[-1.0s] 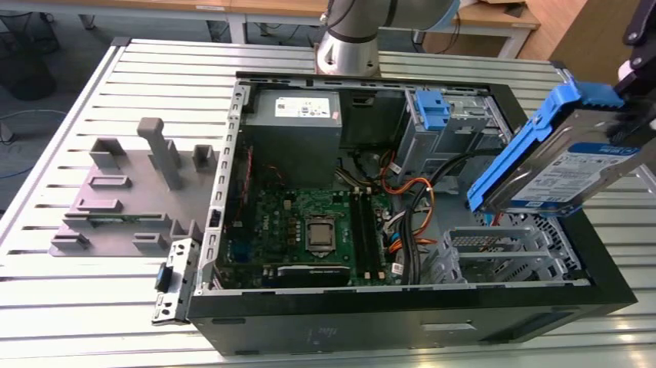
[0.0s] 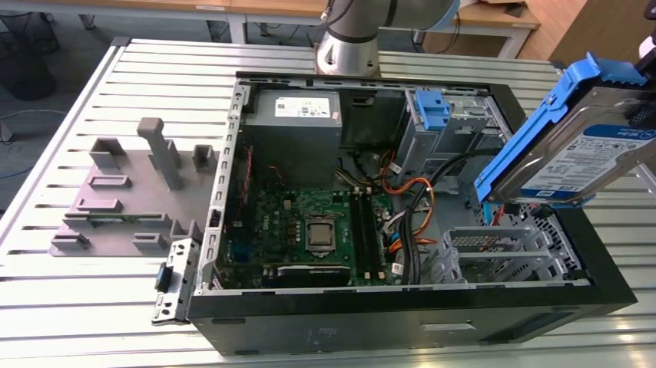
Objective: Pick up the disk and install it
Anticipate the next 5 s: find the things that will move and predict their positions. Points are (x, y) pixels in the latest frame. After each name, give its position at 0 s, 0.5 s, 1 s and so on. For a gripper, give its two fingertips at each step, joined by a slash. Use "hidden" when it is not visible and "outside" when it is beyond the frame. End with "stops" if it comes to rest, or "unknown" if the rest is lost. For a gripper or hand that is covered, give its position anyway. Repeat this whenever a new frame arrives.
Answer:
hard disk in blue caddy: (580, 138) (580, 138) (580, 138) (580, 139) (580, 139) (580, 140) (579, 143) (577, 147) (573, 152) (569, 158) (564, 164)
gripper: (615, 86)/(632, 113) (615, 86)/(632, 113) (615, 86)/(632, 114) (615, 86)/(633, 114) (615, 87)/(633, 114) (615, 89)/(633, 117) (615, 91)/(632, 119) (609, 99)/(626, 127) (607, 102)/(624, 130) (605, 110)/(621, 138) (600, 118)/(616, 146)

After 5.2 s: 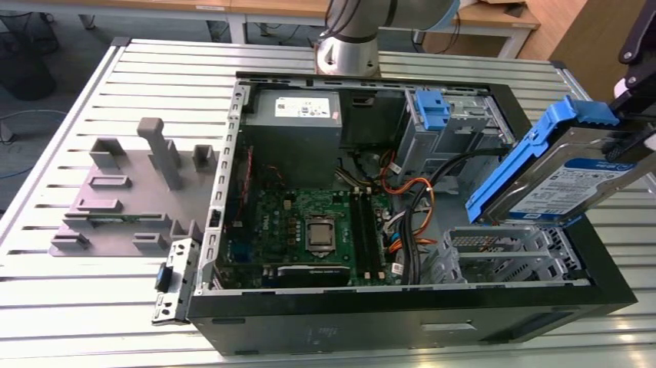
hard disk in blue caddy: (563, 167) (560, 170) (558, 174) (555, 177) (553, 182) (550, 186) (548, 189) (546, 192) (544, 194) (542, 196) (540, 198)
gripper: (598, 121)/(613, 149) (596, 124)/(611, 152) (595, 128)/(611, 156) (592, 135)/(607, 163) (587, 142)/(601, 169) (585, 147)/(600, 174) (583, 149)/(599, 177) (582, 151)/(597, 178) (578, 155)/(594, 182) (576, 158)/(590, 185) (575, 159)/(589, 186)

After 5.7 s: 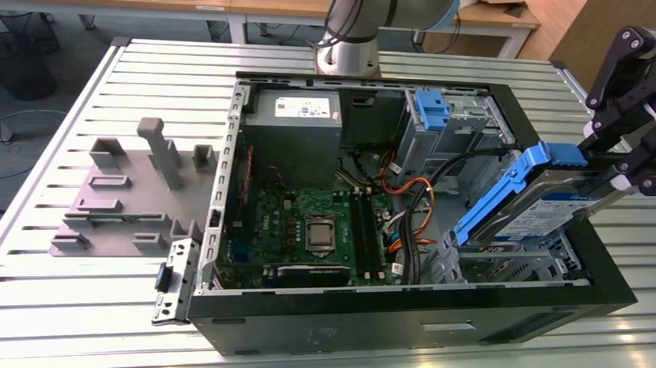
hard disk in blue caddy: (539, 198) (539, 199) (538, 201) (535, 204) (533, 207) (530, 211) (527, 214) (523, 217) (520, 221) (516, 224) (513, 227)
gripper: (574, 159)/(588, 186) (573, 160)/(587, 187) (573, 161)/(587, 188) (570, 165)/(584, 191) (566, 170)/(579, 196) (561, 176)/(574, 202) (561, 176)/(574, 202) (556, 182)/(569, 208) (551, 188)/(563, 213) (546, 194)/(558, 219) (541, 199)/(553, 224)

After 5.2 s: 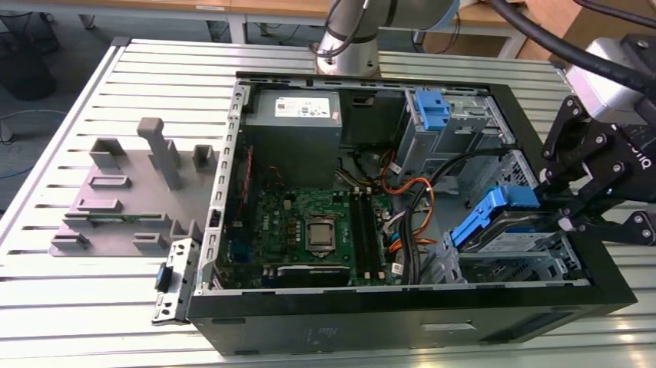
hard disk in blue caddy: (511, 228) (510, 229) (509, 230) (506, 232) (499, 236) (497, 237) (487, 249) (479, 259) stops
gripper: (540, 201)/(551, 226) (535, 206)/(546, 231) (535, 207)/(546, 231) (534, 204)/(547, 234) (534, 203)/(548, 234) (534, 203)/(548, 234) (534, 203)/(548, 234) (533, 199)/(550, 237) (533, 199)/(549, 237) (529, 196)/(545, 233) (524, 198)/(539, 234)

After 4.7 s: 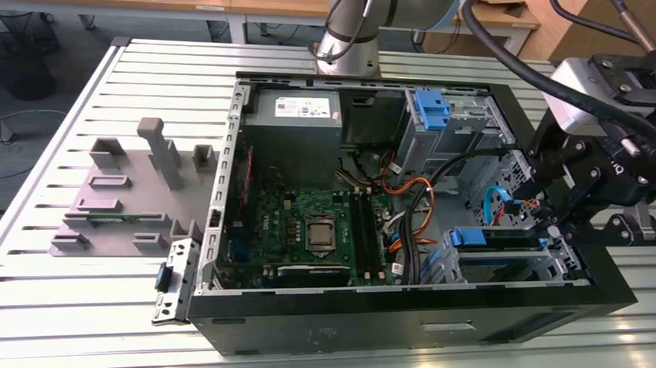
gripper: (527, 197)/(543, 233) (521, 199)/(537, 235) (517, 198)/(532, 233) (516, 199)/(531, 234) (516, 200)/(532, 235) (516, 200)/(531, 236) (517, 199)/(532, 235) (517, 199)/(532, 234) (517, 198)/(532, 234) (516, 197)/(531, 232) (512, 195)/(527, 229)

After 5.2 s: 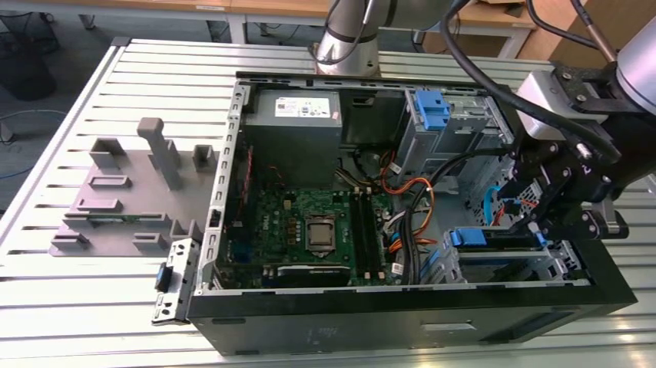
gripper: (511, 195)/(526, 230) (511, 196)/(525, 230) (513, 196)/(527, 230) (517, 196)/(531, 230) (518, 199)/(533, 233) (517, 199)/(531, 233) (516, 199)/(531, 233) (516, 199)/(531, 233) (518, 205)/(527, 228) (521, 214)/(524, 219) (521, 214)/(523, 219)

